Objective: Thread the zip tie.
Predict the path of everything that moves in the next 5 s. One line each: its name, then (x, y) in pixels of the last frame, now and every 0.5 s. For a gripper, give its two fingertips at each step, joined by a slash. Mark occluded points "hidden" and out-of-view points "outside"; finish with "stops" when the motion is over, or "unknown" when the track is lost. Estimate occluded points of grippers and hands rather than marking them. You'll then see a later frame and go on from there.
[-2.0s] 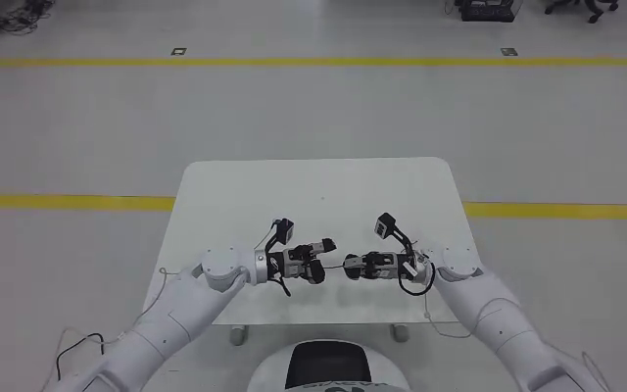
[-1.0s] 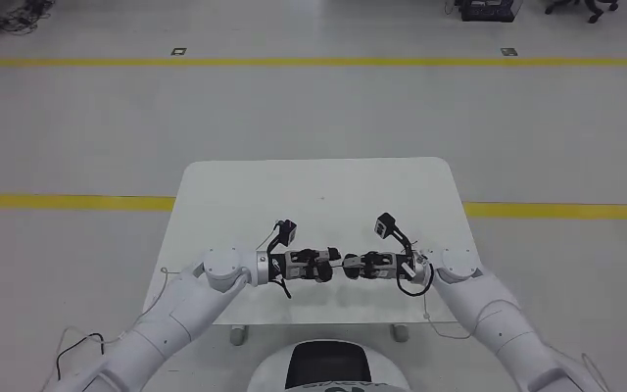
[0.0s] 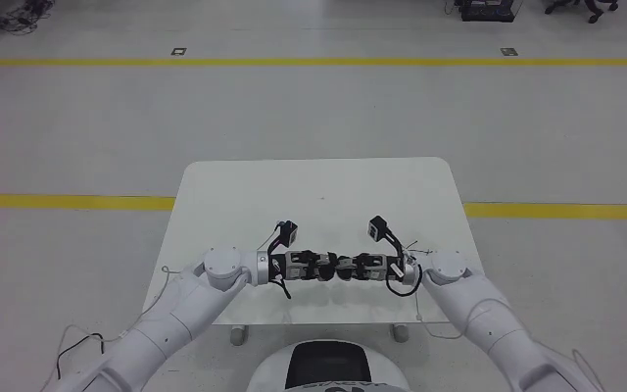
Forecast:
black zip tie: (329, 266) (328, 264) (327, 264) (325, 263) (324, 263) (322, 263) (315, 260) (307, 257) stops
robot's left gripper: (334, 266)/(337, 259) (335, 263)/(335, 263) (335, 264)/(335, 264) (334, 263)/(335, 260) (334, 262)/(334, 261) (332, 259)/(332, 259) (329, 253)/(329, 253) (316, 246)/(316, 246) (312, 250)/(312, 250) stops
robot's right gripper: (334, 265)/(334, 266) (336, 261)/(336, 261) (336, 261)/(336, 261) (336, 262)/(336, 262) (335, 263)/(335, 264) (342, 250)/(342, 263) (353, 240)/(352, 265) (353, 240)/(352, 265) (356, 236)/(356, 260) (370, 225)/(395, 244) (371, 229)/(407, 246)

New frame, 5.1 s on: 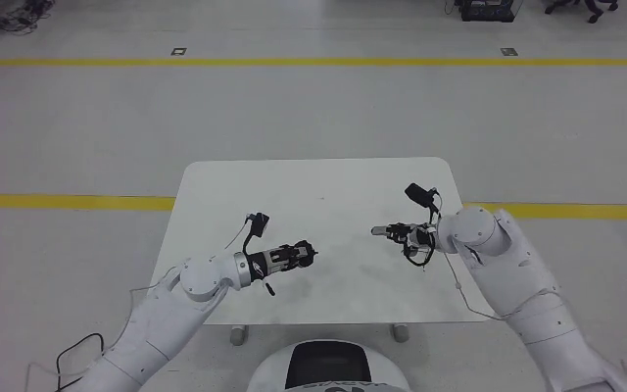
robot's right gripper: (371, 229)/(407, 246) (371, 229)/(407, 246) (380, 230)/(421, 243) (380, 228)/(429, 237) (382, 231)/(429, 249) (385, 230)/(431, 249) (398, 237)/(446, 257) (405, 241)/(452, 263) (405, 238)/(453, 259) (413, 240)/(443, 254) (413, 245)/(437, 256)

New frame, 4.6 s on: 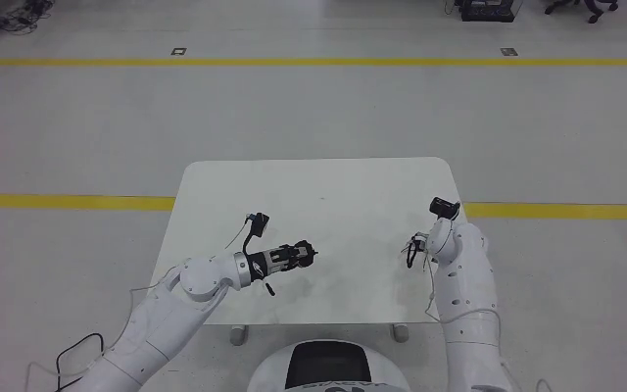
black zip tie: (426, 257) (426, 257) (426, 257) (426, 257) hidden hidden hidden (426, 250) (430, 242) (419, 230) (405, 220)
robot's right gripper: (413, 242)/(440, 254) (412, 246)/(435, 257) (411, 248)/(432, 257) (412, 247)/(431, 255) (414, 247)/(428, 253) (419, 251)/(422, 252) (422, 250)/(422, 250) (425, 247)/(426, 248) (429, 238)/(430, 239) (421, 231)/(422, 231) (405, 218)/(405, 218)

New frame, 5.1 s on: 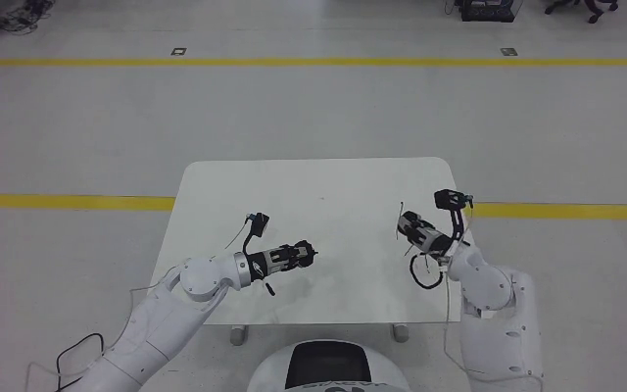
black zip tie: (303, 256) (303, 256) (303, 256) (303, 256) (303, 256) (303, 256) (303, 256) (303, 252) (302, 237) stops
black zip tie: (400, 220) (381, 225) (373, 238) (367, 248) (360, 258) (354, 268) (351, 222) (345, 216) (340, 208) (339, 203) (336, 201)
robot's left gripper: (312, 250)/(312, 250) (312, 250)/(312, 250) (312, 250)/(312, 250) (312, 250)/(312, 250) (312, 250)/(312, 250) (312, 250)/(312, 250) (312, 250)/(312, 250) (313, 249)/(313, 249) (307, 226)/(307, 226) stops
robot's right gripper: (400, 218)/(400, 218) (381, 223)/(381, 223) (373, 235)/(373, 235) (364, 251)/(364, 251) (356, 265)/(356, 265) (352, 265)/(352, 265) (351, 217)/(351, 217) (346, 214)/(347, 214) (337, 206)/(338, 206) (336, 202)/(336, 202) (335, 199)/(335, 199)

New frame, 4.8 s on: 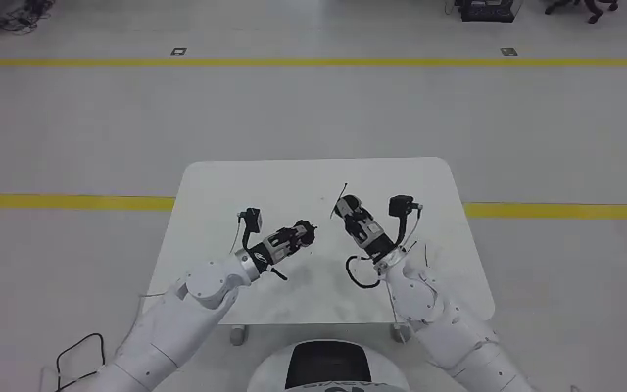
black zip tie: (338, 200) (333, 202) (327, 203) (322, 207) stops
robot's right gripper: (338, 199)/(338, 199) (330, 201)/(330, 201) (329, 201)/(329, 201) (322, 205)/(322, 205) stops

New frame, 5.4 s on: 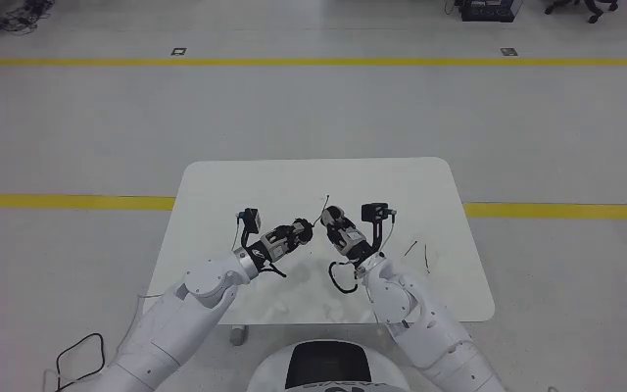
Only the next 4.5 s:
robot's right gripper: (323, 210)/(323, 210) (325, 210)/(325, 210) (326, 210)/(326, 210) (325, 208)/(326, 208) (322, 209)/(323, 209) (320, 210)/(320, 210) (318, 213)/(318, 212) (315, 214)/(316, 214) (316, 211)/(334, 207) (329, 207)/(355, 200)

